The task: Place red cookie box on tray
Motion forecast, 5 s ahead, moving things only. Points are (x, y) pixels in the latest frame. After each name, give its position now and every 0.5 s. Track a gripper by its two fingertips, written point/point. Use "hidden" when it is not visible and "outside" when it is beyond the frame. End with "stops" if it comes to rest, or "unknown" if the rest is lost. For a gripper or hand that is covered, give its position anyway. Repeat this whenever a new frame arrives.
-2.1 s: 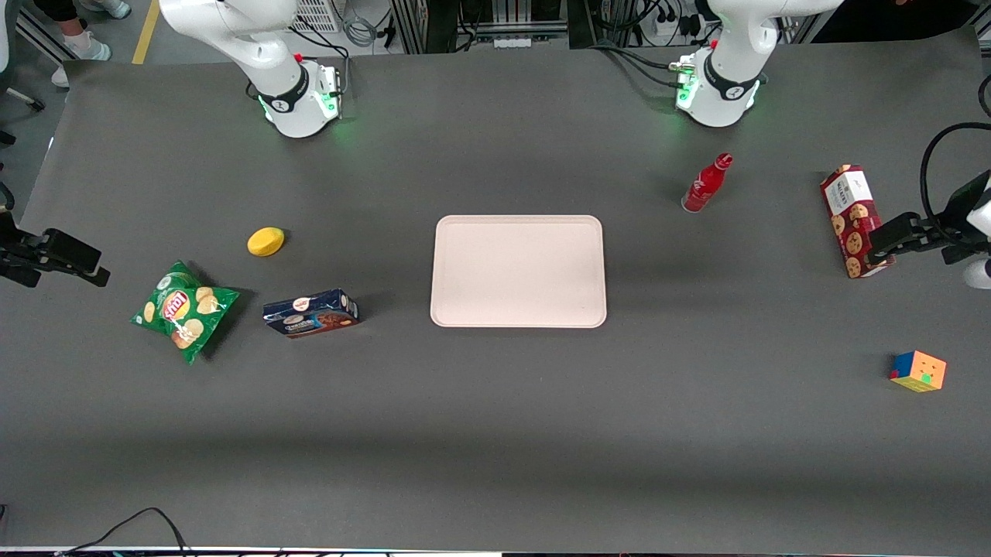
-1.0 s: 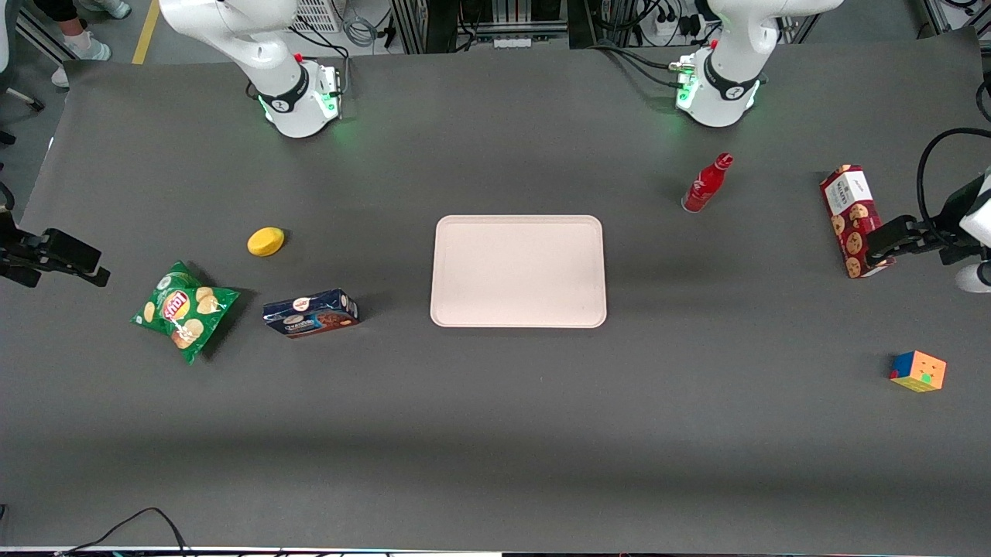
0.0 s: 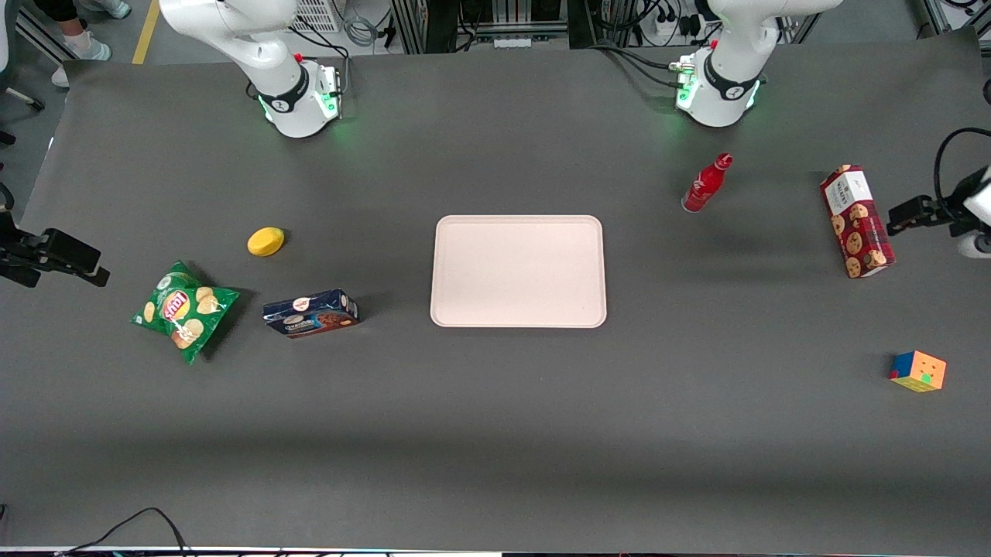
red cookie box: (856, 221) (856, 221) (856, 221) (856, 221) (856, 221) (856, 221) (857, 221) (863, 222) (889, 222) (956, 207) (964, 192)
gripper: (890, 230)/(948, 231) (872, 219)/(923, 224) (876, 226)/(925, 231) (882, 225)/(925, 222) (857, 219)/(896, 213) (849, 222)/(888, 216) (847, 220)/(880, 214) (854, 220)/(864, 218) (883, 227)/(891, 225) (971, 197)/(982, 197) (973, 187)/(985, 186)

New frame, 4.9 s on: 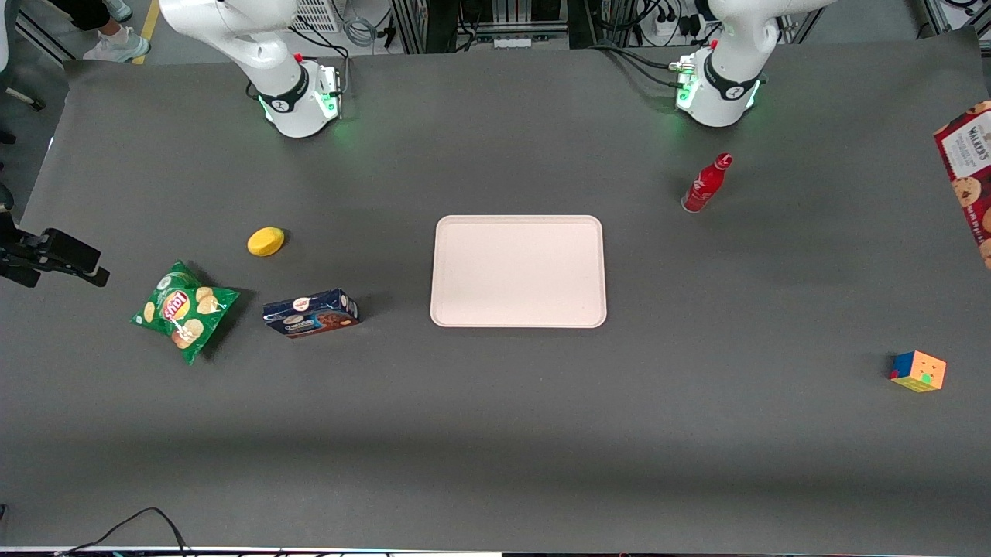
red cookie box: (989, 190) (891, 197) (777, 199) (659, 201) (596, 228) (582, 254) (578, 263) stops
gripper: outside (885, 198)/(899, 197) (738, 183)/(751, 182) (622, 180)/(633, 179) (587, 227)/(598, 226) (572, 248)/(581, 247) (570, 262)/(578, 261) (569, 264)/(584, 262) (556, 264)/(597, 260) (550, 266)/(596, 262) (632, 247)/(691, 248)

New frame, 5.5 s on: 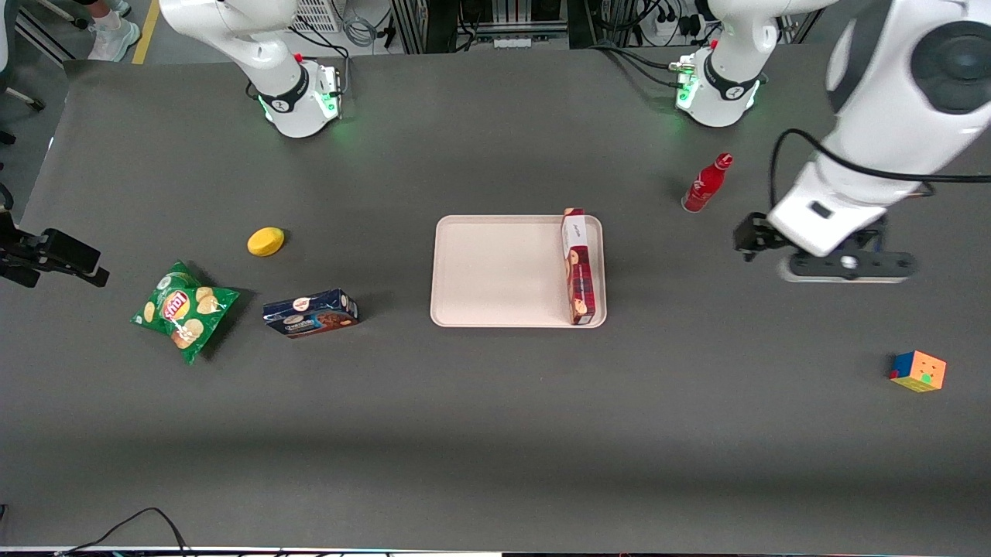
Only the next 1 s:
gripper: (752, 256)/(817, 256) (778, 267)/(841, 263) (782, 258)/(845, 255)

